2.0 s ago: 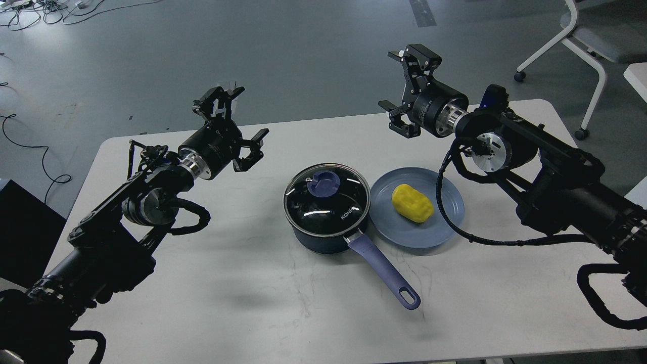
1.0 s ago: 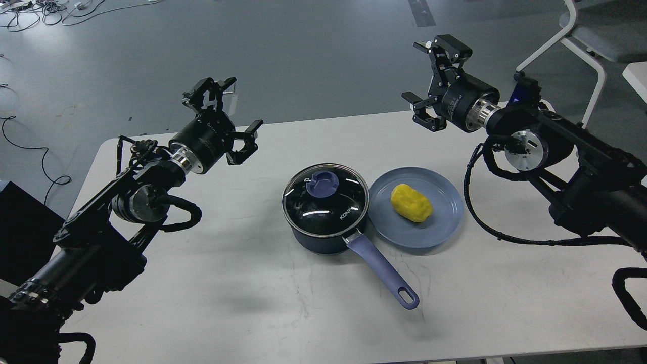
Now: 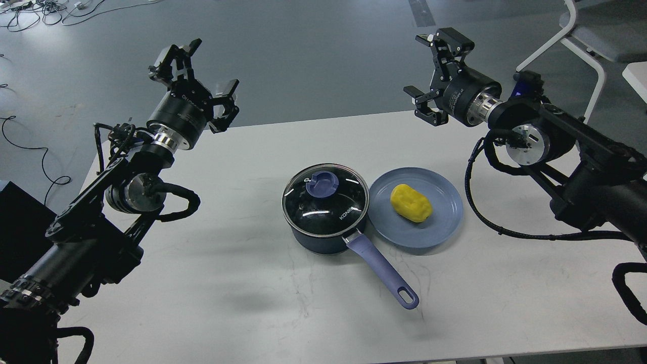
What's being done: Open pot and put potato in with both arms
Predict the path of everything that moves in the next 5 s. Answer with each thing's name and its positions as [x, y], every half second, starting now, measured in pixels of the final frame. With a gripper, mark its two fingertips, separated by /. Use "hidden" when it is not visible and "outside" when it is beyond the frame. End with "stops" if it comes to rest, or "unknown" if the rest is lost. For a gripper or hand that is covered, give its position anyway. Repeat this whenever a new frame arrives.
glass lid with blue knob: [326, 200] [326, 200] [326, 200] [326, 200] [326, 200] [326, 200] [326, 200] [326, 200] [326, 201] [322, 191] [307, 154]
robot's left gripper: [198, 40]/[234, 77] outside/[194, 20] [313, 92]/[281, 67] [368, 183]/[345, 141] [356, 192]/[332, 155] [353, 204]/[330, 168] [347, 196]/[323, 164] [351, 205]/[329, 176] [347, 199]/[331, 179] [346, 195]/[334, 178] [326, 148]/[312, 131]
robot's right gripper: [416, 36]/[403, 84] [431, 43]/[418, 89] [439, 46]/[426, 92] [450, 53]/[436, 97] [457, 60]/[443, 103] [456, 61]/[443, 104] [459, 64]/[446, 107] stops

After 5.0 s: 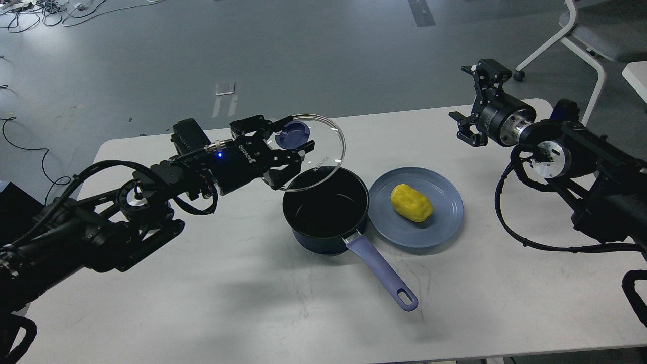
glass lid with blue knob: [306, 153] [228, 187] [226, 213] [228, 218] [234, 224] stops
yellow potato: [411, 203] [411, 203] [411, 203] [411, 203] [411, 203] [411, 203] [411, 203] [411, 203] [409, 201] [405, 191] [371, 193]
robot's left gripper: [324, 148]/[310, 130] [238, 181]/[223, 167] [239, 203]/[223, 192] [245, 211]/[226, 198] [249, 222]/[221, 203] [235, 158]/[206, 155] [190, 16]/[206, 58] [203, 38]/[226, 83] [202, 49]/[224, 93] [202, 56]/[222, 99] [202, 55]/[222, 99]
robot's right gripper: [462, 67]/[450, 109] [462, 66]/[449, 108] [463, 65]/[450, 107] [463, 65]/[450, 108] [467, 66]/[454, 109] [446, 72]/[445, 113] [402, 145]/[429, 144] [402, 202]/[427, 189] [395, 203]/[401, 199] [392, 187]/[395, 184] [359, 146]/[363, 143]

